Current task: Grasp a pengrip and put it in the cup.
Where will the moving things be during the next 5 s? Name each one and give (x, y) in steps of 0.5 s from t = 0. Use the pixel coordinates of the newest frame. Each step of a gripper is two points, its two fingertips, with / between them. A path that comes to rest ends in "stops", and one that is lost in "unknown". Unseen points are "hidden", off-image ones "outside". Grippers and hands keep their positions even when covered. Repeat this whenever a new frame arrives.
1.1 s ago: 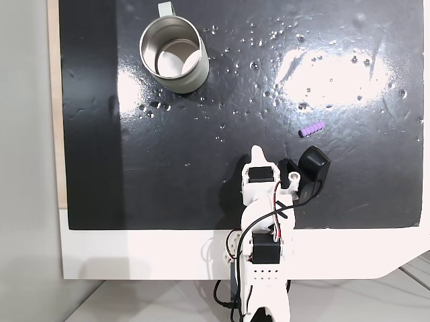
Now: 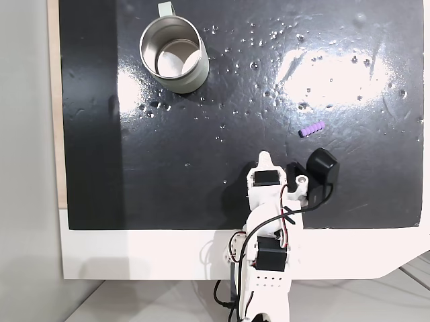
purple pen grip: (312, 129) (312, 129) hidden hidden hidden hidden hidden (202, 44) (173, 51) (173, 45) (171, 41)
gripper: (269, 153)/(269, 153) (286, 152)/(286, 152) (297, 144)/(297, 139) (306, 148)/(303, 129) (315, 142)/(313, 123) (311, 141)/(311, 140) (284, 94)/(284, 93) (216, 42)/(216, 40) (165, 54)/(164, 53) (169, 46)/(168, 45) (169, 45)/(159, 28)

